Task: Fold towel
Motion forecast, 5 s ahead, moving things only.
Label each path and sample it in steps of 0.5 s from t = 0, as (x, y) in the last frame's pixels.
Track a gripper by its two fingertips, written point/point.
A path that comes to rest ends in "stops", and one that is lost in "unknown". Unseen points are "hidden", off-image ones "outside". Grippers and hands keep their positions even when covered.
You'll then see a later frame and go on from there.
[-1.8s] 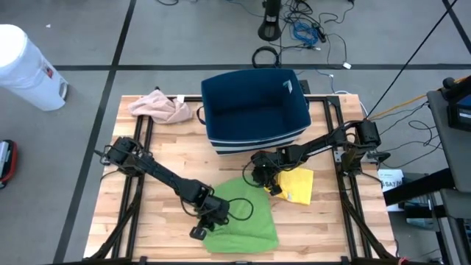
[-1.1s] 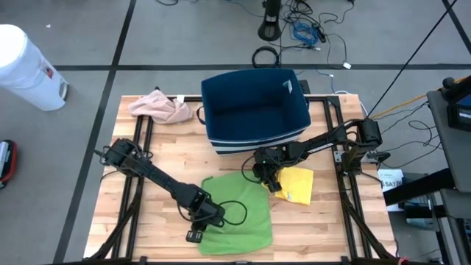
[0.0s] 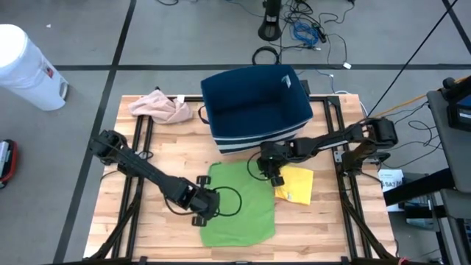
green towel: (238, 204) (238, 204) (238, 204) (238, 204) (238, 204) (240, 206) (244, 227) (247, 218) (249, 210) (248, 208) (247, 207)
robot's left gripper: (213, 200)/(212, 205) (216, 215)/(214, 220) (213, 234)/(211, 239) (210, 239)/(207, 250) (212, 234)/(208, 245) (211, 237)/(211, 238) (212, 251)/(212, 251) (222, 223)/(222, 223) (230, 205)/(230, 205) (223, 192)/(223, 192) (223, 192)/(223, 193)
robot's right gripper: (261, 173)/(260, 167) (265, 205)/(261, 199) (272, 233)/(267, 227) (271, 241)/(265, 232) (269, 237)/(265, 229) (268, 238)/(268, 238) (275, 263)/(274, 263) (269, 239)/(269, 239) (274, 213)/(274, 213) (274, 200)/(274, 200) (274, 194)/(274, 193)

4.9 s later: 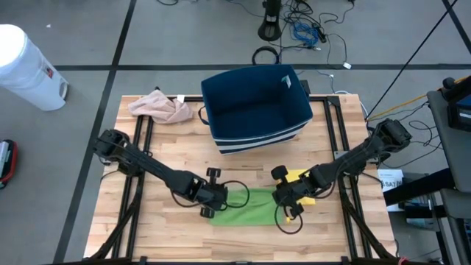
robot's left gripper: (222, 193)/(222, 193) (220, 193)/(220, 193) (221, 179)/(221, 187) (220, 173)/(221, 187) (215, 166)/(217, 179) (222, 202)/(218, 217) (222, 208)/(220, 217) (222, 211)/(220, 219) (221, 212)/(219, 220) (220, 215)/(220, 216) (219, 220)/(219, 221)
robot's right gripper: (274, 195)/(274, 194) (274, 192)/(274, 191) (276, 194)/(274, 187) (275, 195)/(272, 187) (274, 201)/(271, 193) (275, 225)/(270, 216) (275, 225)/(271, 217) (274, 221)/(273, 219) stops

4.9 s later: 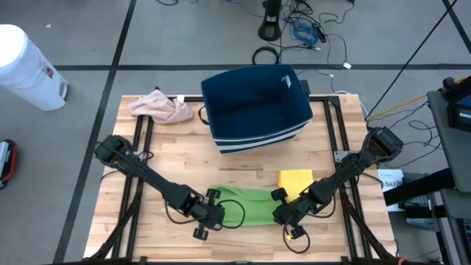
green towel: (245, 206) (244, 222) (244, 224) (242, 207) (238, 200) stops
robot's left gripper: (219, 219)/(219, 219) (214, 228)/(214, 228) (217, 214)/(217, 214) (215, 189)/(215, 190) (216, 176)/(216, 181) (215, 205)/(213, 211) (215, 205)/(213, 211) (215, 205)/(213, 211) (214, 205)/(213, 211) (213, 212)/(211, 219) (215, 210)/(213, 216)
robot's right gripper: (274, 221)/(274, 221) (279, 228)/(279, 227) (274, 215)/(274, 215) (269, 188)/(268, 187) (269, 189)/(267, 182) (270, 211)/(267, 204) (269, 215)/(266, 209) (267, 215)/(264, 208) (265, 214)/(263, 210) stops

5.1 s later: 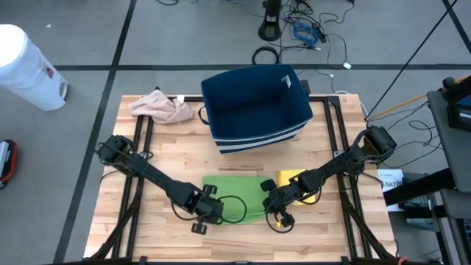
robot's left gripper: (215, 210)/(213, 216) (216, 204)/(214, 213) (212, 202)/(212, 203) (212, 201)/(212, 201) (209, 217)/(209, 217) (210, 220)/(210, 220) (212, 221)/(210, 226) (219, 215)/(216, 222) (234, 200)/(232, 207) stops
robot's right gripper: (265, 212)/(265, 212) (265, 212)/(265, 212) (265, 212)/(265, 212) (266, 208)/(266, 208) (271, 210)/(271, 210) (273, 214)/(272, 213) (277, 219)/(273, 212) (276, 221)/(272, 214) (273, 220)/(268, 212) (268, 215)/(265, 209) (264, 208)/(264, 208)

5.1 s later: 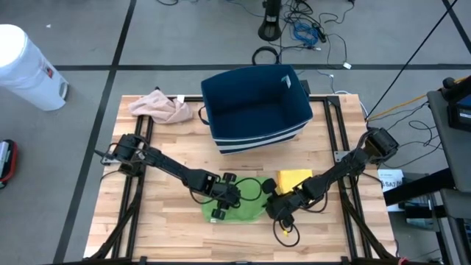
robot's left gripper: (236, 197)/(234, 204) (243, 193)/(241, 200) (239, 187)/(238, 193) (220, 181)/(220, 188) (219, 189)/(218, 195) stops
robot's right gripper: (262, 207)/(262, 207) (245, 203)/(245, 203) (244, 202)/(244, 202) (244, 201)/(244, 201) (239, 197)/(239, 197) (226, 197)/(226, 196) (223, 197)/(223, 197) (227, 198)/(223, 191) (237, 193)/(233, 185) (248, 208)/(243, 201) (253, 210)/(248, 202)

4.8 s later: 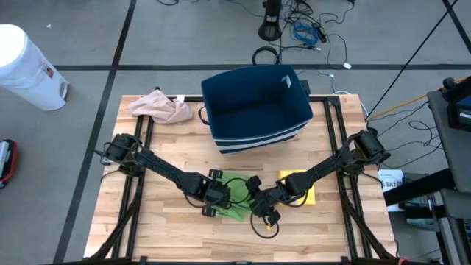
robot's left gripper: (221, 190)/(220, 197) (221, 190)/(220, 197) (221, 190)/(220, 197) (212, 182)/(211, 188) (211, 177)/(210, 184) (215, 179)/(214, 186) stops
robot's right gripper: (252, 210)/(247, 202) (254, 210)/(250, 202) (249, 207)/(245, 199) (247, 202)/(247, 202) (245, 197)/(244, 197) (235, 181)/(235, 181) (225, 178)/(225, 178) (223, 176)/(222, 174) (228, 172)/(226, 163) (232, 186)/(229, 179) (230, 184)/(229, 180)

